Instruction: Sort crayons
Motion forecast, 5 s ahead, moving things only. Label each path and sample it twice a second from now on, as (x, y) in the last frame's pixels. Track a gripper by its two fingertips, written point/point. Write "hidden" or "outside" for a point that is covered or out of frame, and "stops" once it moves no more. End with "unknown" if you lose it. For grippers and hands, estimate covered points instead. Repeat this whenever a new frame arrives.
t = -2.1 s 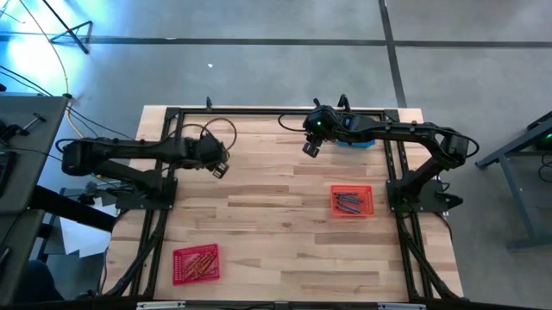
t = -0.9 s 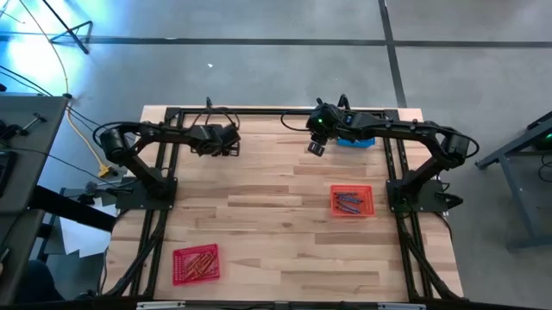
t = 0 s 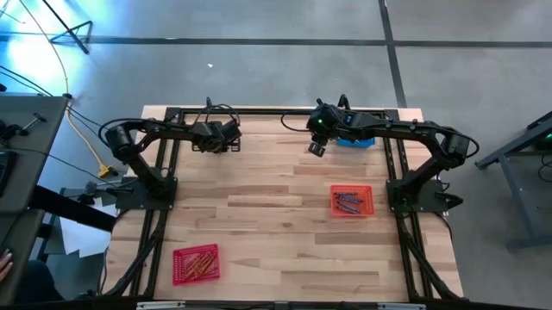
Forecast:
pale crayon: hidden hidden hidden (255, 158) (259, 161) (264, 165) (269, 168) (270, 168) hidden hidden hidden
robot's left gripper: (216, 150)/(218, 150) (218, 149)/(218, 149) (244, 147)/(244, 147) (255, 158)/(255, 158) (254, 164)/(254, 164) (264, 169)/(264, 169) (268, 170)/(268, 170) (271, 169)/(271, 169) (271, 168)/(273, 171) (266, 164)/(272, 173) (266, 167)/(272, 175)
robot's right gripper: (312, 134)/(315, 128) (314, 135)/(316, 128) (312, 144)/(314, 137) (282, 165)/(282, 156) (277, 170)/(275, 162) (270, 171)/(267, 162) (269, 171)/(267, 163) (268, 172)/(268, 170) (269, 169)/(268, 169) (317, 124)/(317, 124) (348, 121)/(348, 121)

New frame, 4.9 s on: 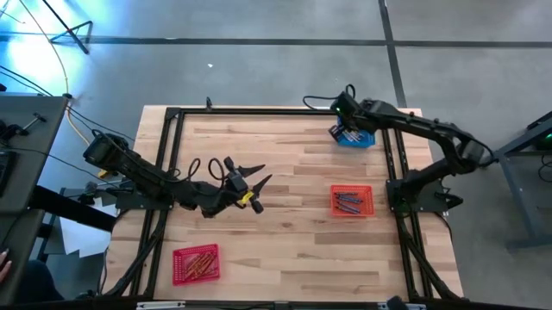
robot's left gripper: (266, 166)/(272, 174) (266, 167)/(272, 175) (266, 166)/(271, 175) (266, 166)/(271, 175) (266, 166)/(271, 175) (266, 166)/(271, 175) (266, 167)/(271, 175) (266, 168)/(271, 176) (266, 170)/(271, 178) (269, 174)/(274, 183) (274, 191)/(277, 200)
robot's right gripper: (347, 120)/(347, 120) (349, 126)/(349, 126) (348, 129)/(351, 127) (344, 128)/(350, 124) (336, 153)/(337, 146) (343, 170)/(342, 163) (339, 177)/(338, 170) (340, 183)/(340, 176) (348, 176)/(347, 168) stops

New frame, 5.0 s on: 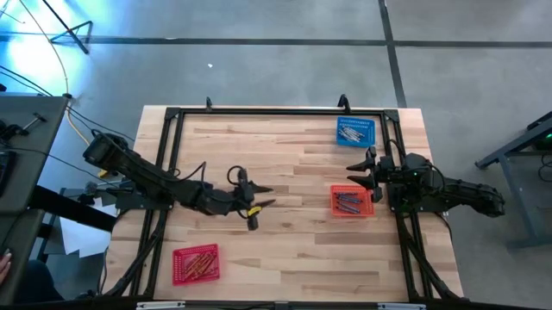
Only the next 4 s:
robot's left gripper: (274, 191)/(277, 200) (232, 168)/(235, 174) (223, 177)/(223, 185) (218, 180)/(217, 188) (214, 186)/(211, 194) (215, 196)/(212, 204) stops

